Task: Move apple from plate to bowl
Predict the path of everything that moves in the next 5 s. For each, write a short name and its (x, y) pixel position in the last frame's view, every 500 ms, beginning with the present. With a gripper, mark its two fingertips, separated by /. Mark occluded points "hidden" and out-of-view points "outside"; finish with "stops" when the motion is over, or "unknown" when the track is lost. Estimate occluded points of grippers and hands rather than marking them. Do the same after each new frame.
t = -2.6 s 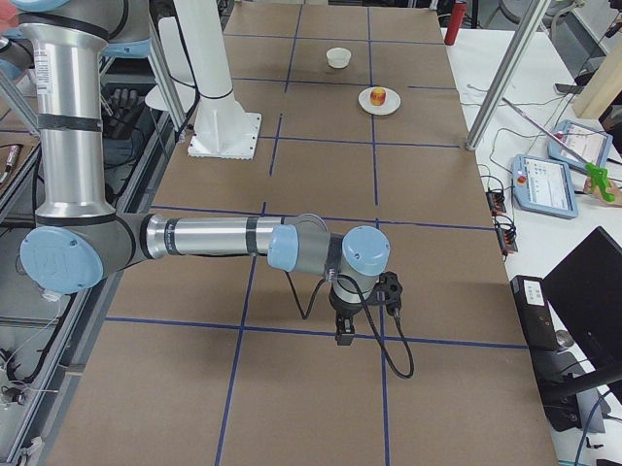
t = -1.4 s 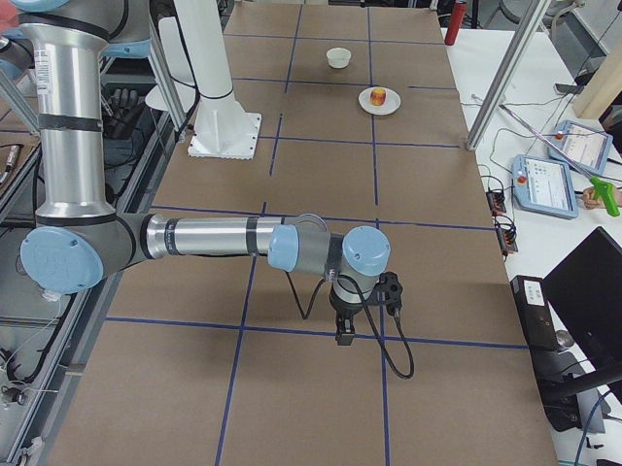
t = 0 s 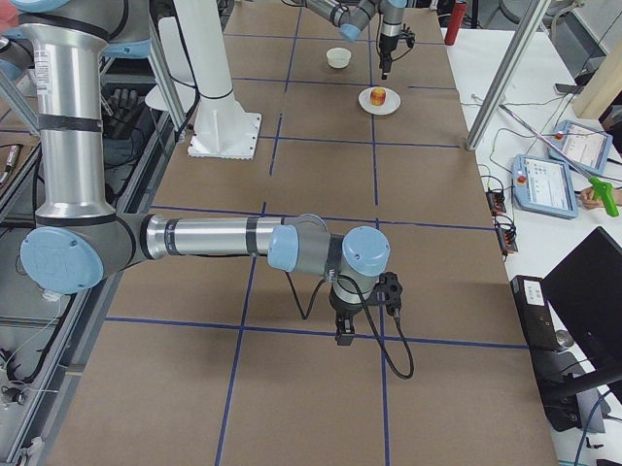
red-yellow apple: (378, 96) (378, 96) (378, 96) (378, 96) (378, 96) (377, 80) (375, 65) (361, 48) (350, 42) (345, 45) (341, 49)
robot's left gripper: (380, 73)/(382, 83) (375, 85)/(378, 95) (374, 92)/(376, 102) (375, 95)/(377, 106) (374, 98)/(377, 108) (380, 88)/(382, 96) (372, 64)/(373, 71) (355, 49)/(355, 56) (348, 45)/(347, 52) (344, 50)/(344, 57) (339, 54)/(339, 61)

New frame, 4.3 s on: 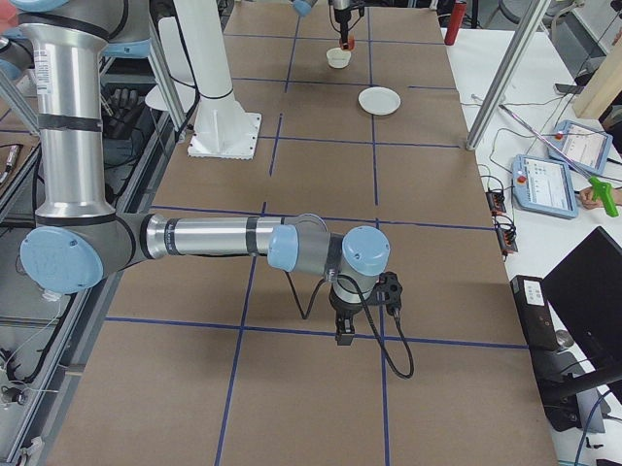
red-yellow apple: (347, 43) (343, 47) (339, 51) (335, 52) (336, 55) stops
robot's left gripper: (345, 47)/(345, 54) (342, 53)/(342, 60) (335, 55)/(334, 62) (331, 55)/(330, 62) (332, 53)/(330, 63) (334, 52)/(332, 60) (347, 38)/(343, 48) (363, 13)/(358, 23) (356, 2)/(354, 10) outside/(347, 5) outside/(342, 5)

